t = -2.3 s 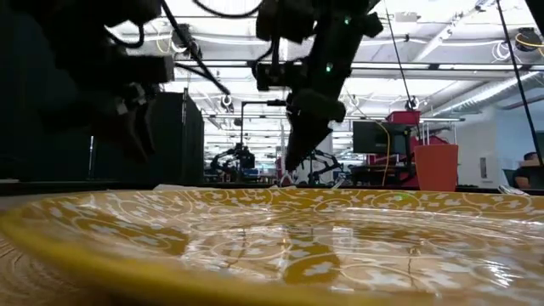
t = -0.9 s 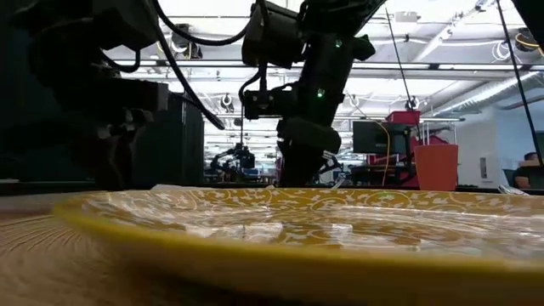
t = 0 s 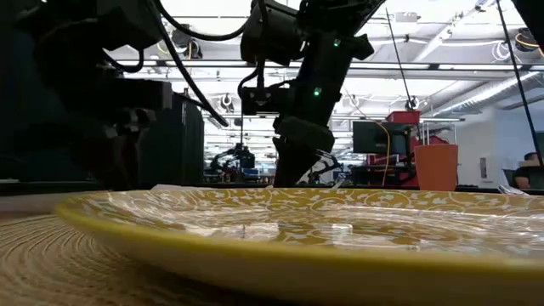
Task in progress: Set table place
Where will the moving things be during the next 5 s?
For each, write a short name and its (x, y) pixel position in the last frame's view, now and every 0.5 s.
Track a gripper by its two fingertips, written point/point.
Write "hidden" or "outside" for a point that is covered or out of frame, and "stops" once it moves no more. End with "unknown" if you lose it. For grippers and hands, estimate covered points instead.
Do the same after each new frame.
pale pink cloth napkin: (191, 191) (191, 191) (192, 172) (193, 152) (193, 144) (191, 144) (189, 143) (193, 140) (198, 136) (206, 130) (227, 117)
left gripper: (122, 194)/(134, 190) (133, 193)/(137, 191) (151, 143)/(155, 141) (169, 93)/(174, 90) (172, 75)/(177, 72) (166, 79)/(171, 76) (160, 83)/(165, 80) (160, 84)/(165, 80) (162, 84)/(167, 80) (164, 78)/(169, 75) (170, 53)/(175, 49)
right gripper: (275, 194)/(282, 193) (277, 195)/(282, 194) (282, 139)/(287, 139) (286, 83)/(291, 83) (283, 72)/(289, 73) (273, 91)/(283, 92) (264, 110)/(277, 111) (263, 106)/(275, 107) (265, 97)/(274, 97) (270, 84)/(276, 84) (284, 58)/(290, 58)

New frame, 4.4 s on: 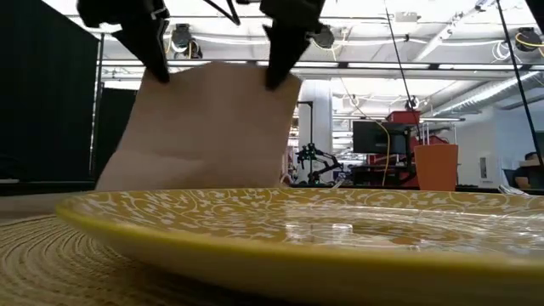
pale pink cloth napkin: (202, 133) (223, 119) (243, 106) (238, 127) (234, 148) (234, 162) (237, 165) (238, 171) (238, 184) stops
left gripper: (163, 83)/(168, 80) (169, 58)/(174, 54) (175, 32)/(180, 28) (178, 73)/(183, 69) (182, 113)/(187, 110) (185, 139)/(190, 136) (183, 145)/(189, 141) (187, 144)/(194, 140) (189, 147)/(198, 142) (234, 162)/(241, 156) (238, 189)/(248, 187)
right gripper: (267, 89)/(273, 89) (281, 63)/(287, 63) (295, 37)/(301, 37) (290, 77)/(295, 77) (284, 118)/(290, 118) (290, 151)/(295, 151) (301, 161)/(306, 161) (307, 147)/(313, 147) (315, 112)/(321, 114) (348, 21)/(352, 22) (386, 43)/(390, 43)

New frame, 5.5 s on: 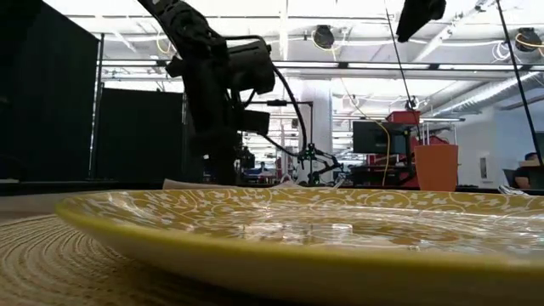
pale pink cloth napkin: (236, 187) (182, 189) (105, 194) (78, 194) (64, 194) (53, 194) (49, 195) (36, 199) (36, 199) (34, 199) (31, 200)
left gripper: (224, 190)/(233, 189) (171, 190)/(179, 188) (117, 187)/(125, 186) (85, 187)/(94, 185) (57, 187)/(67, 185) (35, 187)/(46, 186) (28, 189)/(38, 187) (3, 192)/(14, 189) (1, 187)/(14, 183) (23, 164)/(40, 159) (78, 129)/(92, 122)
right gripper: (398, 41)/(404, 42) (399, 37)/(405, 38) (397, 34)/(403, 35) (399, 29)/(404, 30) (402, 23)/(407, 24) (404, 19)/(409, 20) stops

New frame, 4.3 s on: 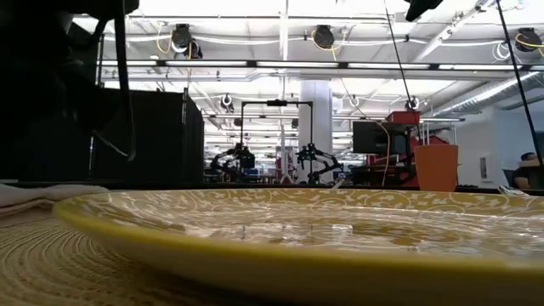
left gripper: (2, 178)/(19, 174) (56, 143)/(71, 137) (110, 108)/(123, 99) (190, 81)/(201, 73) (287, 59)/(296, 54) (286, 104)/(293, 99) (286, 145)/(292, 141) (286, 167)/(291, 164) (272, 175)/(277, 173) (270, 181)/(274, 179) (267, 186)/(272, 185)
right gripper: (405, 20)/(411, 21) (405, 18)/(410, 19) (405, 16)/(410, 18) (395, 39)/(400, 41) (379, 77)/(384, 81) (351, 97)/(357, 102) (332, 113)/(337, 120) (342, 114)/(347, 121) stops

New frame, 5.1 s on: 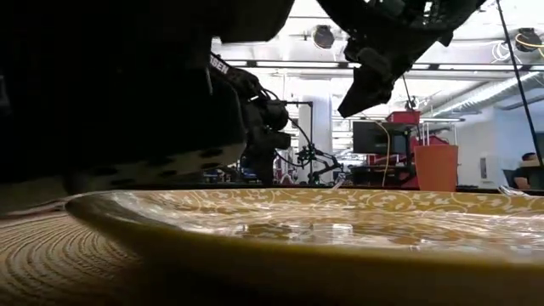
silver fork: (327, 187) (327, 187) (327, 187) (327, 187) (327, 187) (327, 187) (327, 187) (327, 187) (326, 189) (321, 189) (318, 169)
left gripper: (267, 187)/(271, 186) (267, 187)/(271, 187) (267, 188)/(271, 187) (263, 152)/(267, 150) (259, 105)/(263, 102) (256, 101)/(261, 98) (256, 100)/(260, 97) (256, 100)/(260, 97) (257, 100)/(261, 97) (257, 100)/(261, 97) (252, 88)/(257, 84)
right gripper: (338, 110)/(344, 118) (338, 110)/(344, 118) (338, 110)/(343, 118) (335, 118)/(343, 124) (331, 136)/(343, 140) (334, 173)/(350, 176) (331, 178)/(346, 182) (330, 187)/(342, 188) (330, 188)/(335, 188) (329, 184)/(333, 184) (342, 150)/(346, 150)

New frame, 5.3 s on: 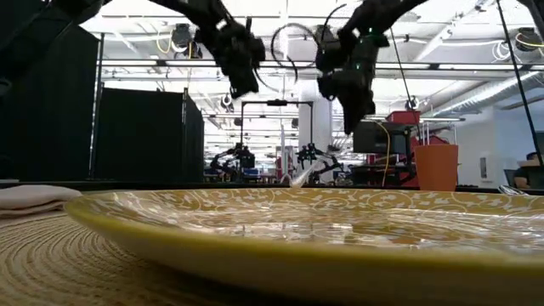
silver fork: (321, 160) (326, 137) (329, 125) (331, 118) (333, 117) (334, 120) (333, 122) (322, 124) (288, 107) (224, 52) (122, 18)
left gripper: (235, 99)/(256, 93) (265, 114)/(294, 104) (281, 124)/(317, 120) (306, 122)/(330, 114) (329, 119)/(342, 108) (337, 122)/(345, 114) (337, 125)/(341, 120) (325, 127)/(329, 123) (289, 108)/(294, 104) (223, 48)/(229, 44) (110, 11)/(116, 7)
right gripper: (345, 133)/(349, 133) (351, 113)/(355, 113) (355, 100)/(360, 100) (354, 94)/(359, 94) (353, 92)/(357, 93) (353, 91)/(358, 92) (355, 90)/(361, 94) (362, 87)/(370, 95) (379, 81)/(387, 86) (388, 67)/(397, 72) (386, 66)/(393, 75)

